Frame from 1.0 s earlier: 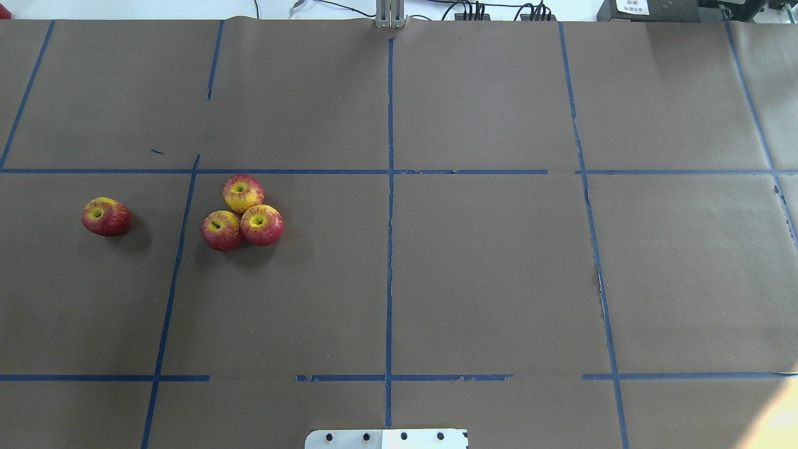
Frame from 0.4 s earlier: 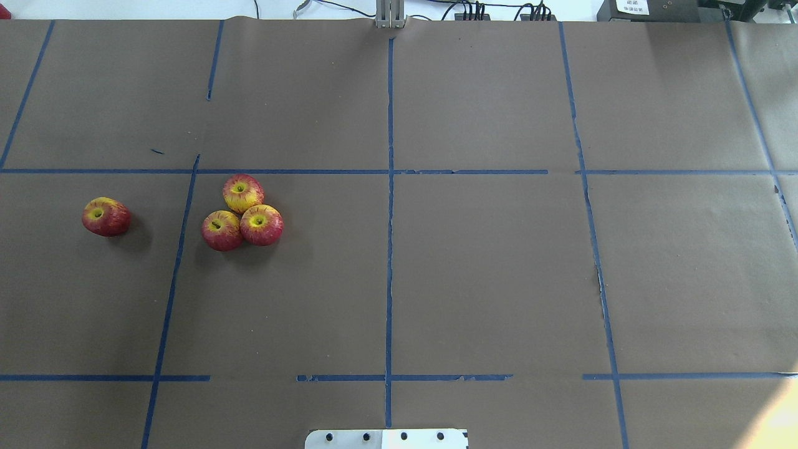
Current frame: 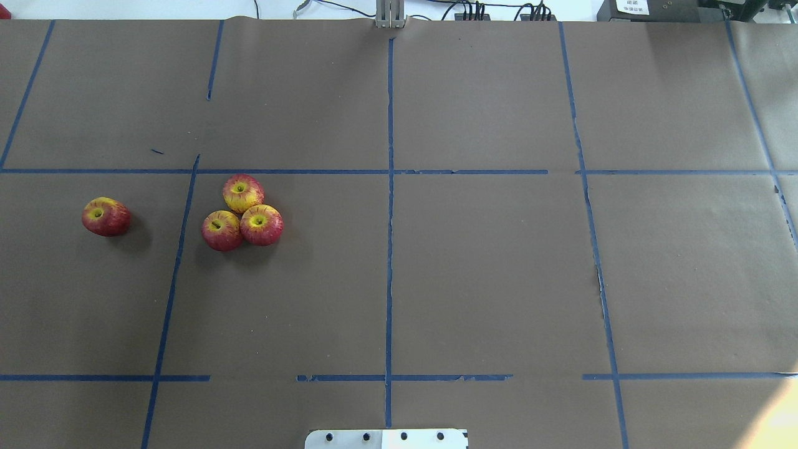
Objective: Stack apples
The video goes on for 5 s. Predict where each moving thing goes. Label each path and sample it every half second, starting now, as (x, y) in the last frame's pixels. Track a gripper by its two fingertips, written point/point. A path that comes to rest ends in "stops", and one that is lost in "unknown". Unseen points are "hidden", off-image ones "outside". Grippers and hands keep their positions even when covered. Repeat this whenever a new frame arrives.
red apple: (106, 217) (106, 217) (106, 217) (106, 217) (106, 217) (106, 217) (107, 217) (113, 211) (128, 195) (142, 180) (161, 176)
black robot gripper: outside outside (70, 192)/(21, 192) (110, 206)/(63, 206) (123, 212)/(75, 211) (131, 218)/(83, 216) (130, 221)/(85, 218) (135, 214)/(93, 210) (152, 199)/(107, 195) (169, 184)/(121, 179) (188, 179)/(140, 175)

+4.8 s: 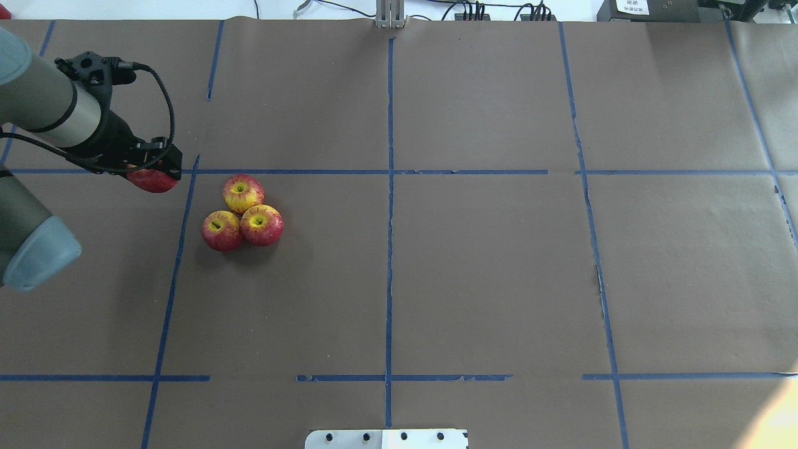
red apple: (151, 171) (175, 183) (200, 196) (224, 208) stops
black robot gripper: (178, 175)/(130, 170) (201, 186)/(154, 183) (225, 198)/(178, 196) (248, 209)/(203, 209) (249, 210)/(203, 210) (249, 206)/(200, 208) (248, 199)/(195, 205) (202, 180)/(150, 186) (94, 142)/(49, 144) outside outside

